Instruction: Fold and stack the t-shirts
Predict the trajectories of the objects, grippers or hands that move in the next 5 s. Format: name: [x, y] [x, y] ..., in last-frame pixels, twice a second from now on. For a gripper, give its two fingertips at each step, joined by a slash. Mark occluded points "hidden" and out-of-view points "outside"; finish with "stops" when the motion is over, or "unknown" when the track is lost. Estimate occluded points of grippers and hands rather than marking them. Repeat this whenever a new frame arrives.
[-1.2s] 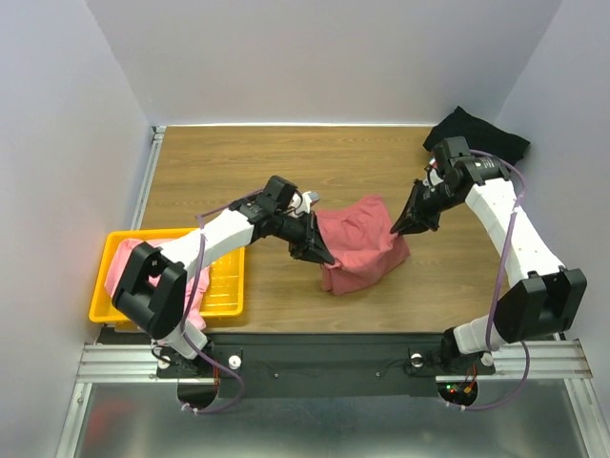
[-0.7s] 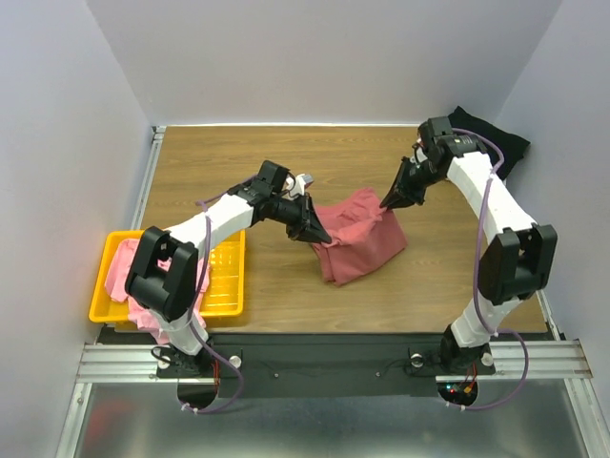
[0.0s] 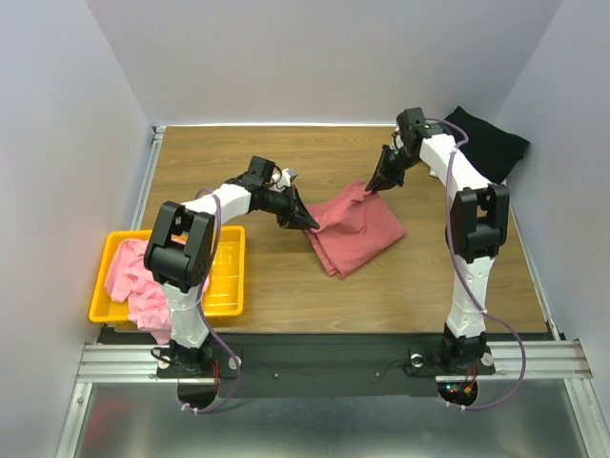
coral red t-shirt: [355, 229] [351, 225] [347, 221] [347, 221] [347, 221] [348, 221] [346, 224] [342, 228] [351, 218] [396, 159] [411, 117]
robot's left gripper: [318, 227]/[318, 227] [303, 215]/[318, 199] [290, 168]/[315, 156] [310, 222]/[336, 214] [299, 244]/[326, 237] [305, 238]/[329, 231] [310, 236]/[333, 229] [313, 235]/[335, 228] [307, 233]/[331, 223] [287, 236]/[310, 225] [287, 236]/[310, 226]
robot's right gripper: [366, 189]/[368, 190] [353, 171]/[368, 181] [379, 152]/[396, 165] [383, 186]/[399, 196] [381, 190]/[396, 199] [377, 197]/[391, 205] [349, 215]/[362, 220] [342, 223]/[349, 225] [350, 217]/[351, 217] [407, 141]/[409, 141] [410, 108]/[412, 109]

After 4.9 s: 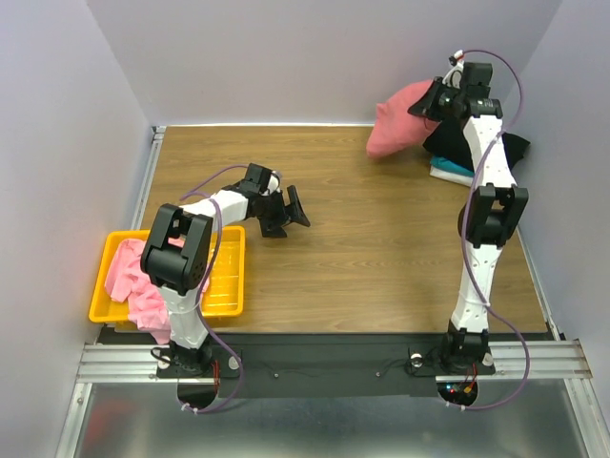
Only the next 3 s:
coral red t-shirt: [402, 120] [445, 104] [456, 116] [466, 129] [470, 132] stops
robot's left gripper: [287, 236]/[310, 226] [287, 237]/[310, 227] [287, 237]/[310, 227] [288, 239]/[311, 230] [288, 243]/[311, 233] [277, 241]/[303, 232] [281, 222]/[309, 214]
robot's right gripper: [409, 108]/[410, 109] [450, 93]/[451, 94] [477, 102]/[479, 104] [479, 123]/[481, 125] [492, 109]/[520, 123] [496, 113]/[525, 130] [397, 195]/[422, 204]

